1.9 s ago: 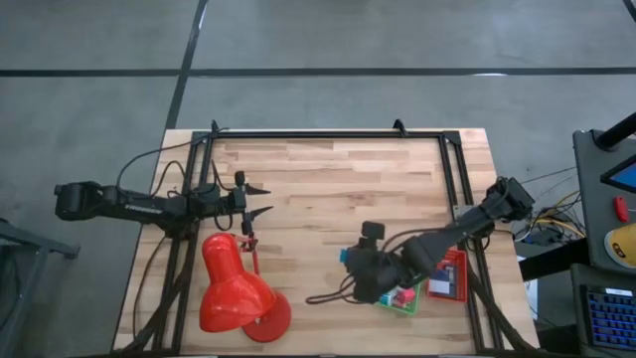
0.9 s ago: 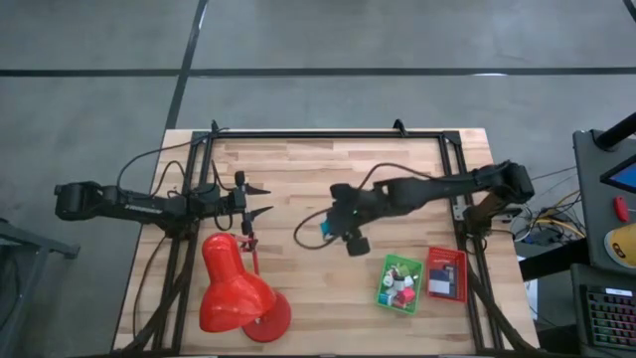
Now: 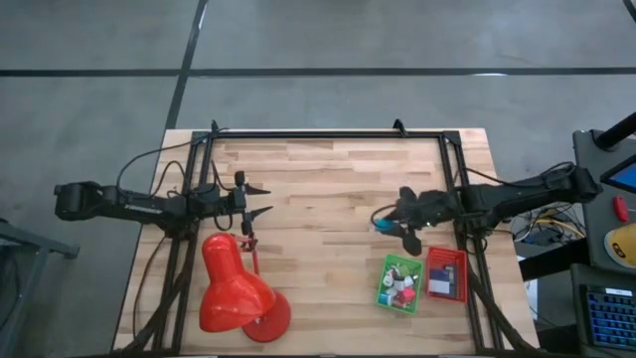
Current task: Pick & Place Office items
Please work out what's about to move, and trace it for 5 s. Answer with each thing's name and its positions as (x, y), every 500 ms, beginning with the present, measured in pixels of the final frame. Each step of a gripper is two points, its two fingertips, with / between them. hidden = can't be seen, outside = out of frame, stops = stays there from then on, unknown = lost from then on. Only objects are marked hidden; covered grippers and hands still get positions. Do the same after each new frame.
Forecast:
teal box: (384, 225) (399, 245) hidden hidden (440, 268) stops
robot's right gripper: (381, 231)/(381, 221) (396, 253)/(397, 244) (421, 275)/(425, 268) (438, 286)/(446, 280) (437, 274)/(445, 269) (436, 273)/(445, 267) (435, 274)/(447, 266) (434, 277)/(447, 268) (411, 254)/(423, 242) (374, 220)/(386, 207) (336, 223)/(342, 204)

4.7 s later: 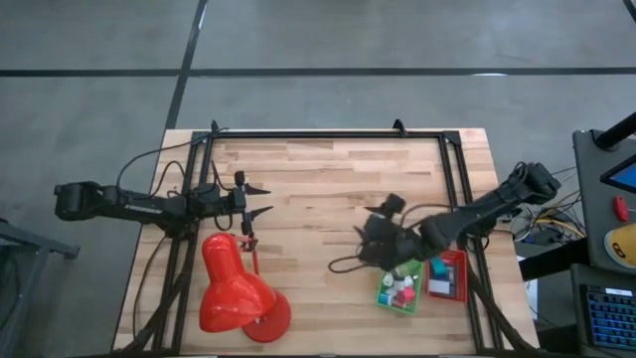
robot's left gripper: (271, 193)/(273, 207) (271, 193)/(273, 207) (271, 193)/(273, 207) (271, 193)/(273, 207) (272, 195)/(273, 208) (269, 202)/(270, 215) (240, 232)/(242, 244) (219, 254)/(223, 266) stops
robot's right gripper: (357, 224)/(366, 207) (335, 223)/(336, 204) (341, 219)/(342, 201) stops

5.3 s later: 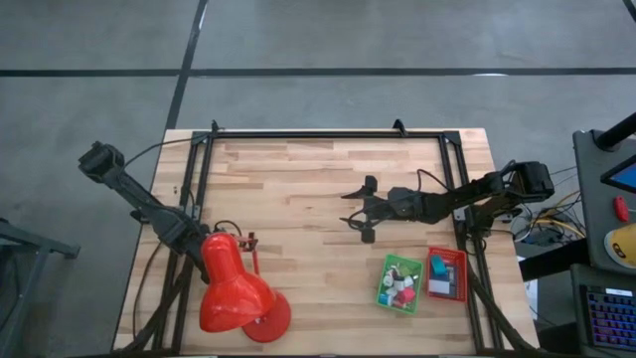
small grey and white box: hidden hidden (260, 224) (264, 220) (281, 222) (300, 222) (322, 221) (333, 219) stops
robot's left gripper: (221, 254)/(224, 262) (235, 243)/(238, 252) (258, 223)/(262, 232) (264, 220)/(267, 228) (282, 220)/(284, 230) (297, 223)/(297, 233) (323, 220)/(323, 230) (332, 215)/(333, 225) stops

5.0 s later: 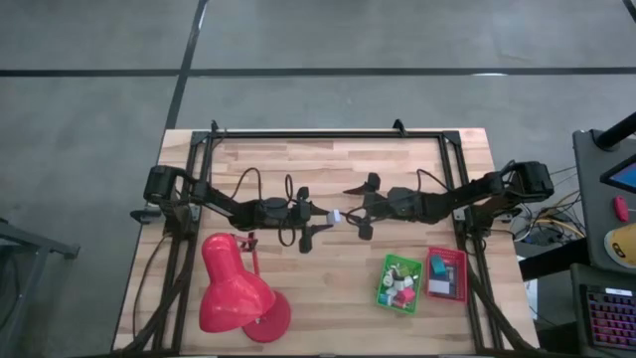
robot's right gripper: (339, 212)/(343, 193) (339, 215)/(343, 198) (347, 227)/(350, 212) (341, 233)/(340, 217) (337, 226)/(337, 209) (334, 226)/(334, 210) (328, 228)/(328, 213) stops

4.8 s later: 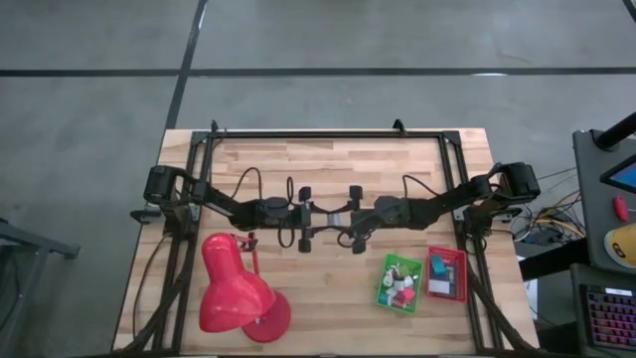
small grey and white box: (334, 220) (334, 219) (335, 219) (335, 219) (335, 219) (335, 219) (337, 219) (348, 222) (358, 224) (369, 227) (383, 233)
robot's left gripper: (333, 214)/(333, 226) (334, 212)/(334, 225) (336, 212)/(336, 224) (334, 213)/(334, 225) (335, 213)/(335, 225) (336, 209)/(336, 225) (334, 207)/(335, 229) (322, 195)/(325, 217) (316, 185)/(321, 208) stops
robot's right gripper: (328, 224)/(328, 214) (328, 224)/(327, 214) (328, 224)/(328, 214) (328, 225)/(328, 214) (328, 225)/(328, 214) (328, 225)/(327, 214) (328, 225)/(327, 214) (328, 224)/(328, 213) (335, 226)/(334, 215) (361, 236)/(360, 226) (387, 253)/(385, 243)

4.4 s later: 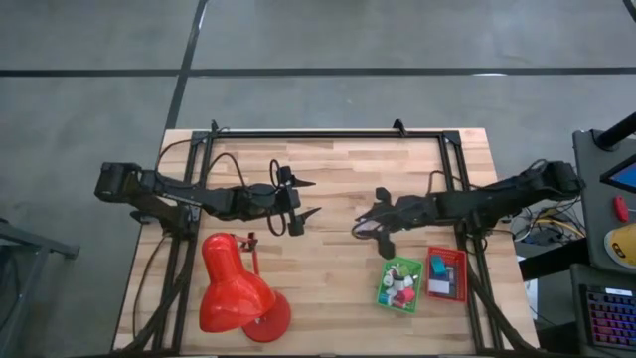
small grey and white box: (367, 226) (381, 232) (394, 238) (405, 243) hidden hidden hidden hidden hidden hidden hidden
robot's right gripper: (354, 232)/(354, 221) (384, 252)/(382, 243) (391, 254)/(390, 246) (400, 251)/(403, 245) (422, 243)/(429, 237) (439, 267)/(448, 261) (439, 272)/(447, 267) (437, 273)/(447, 267) (437, 272)/(449, 265) stops

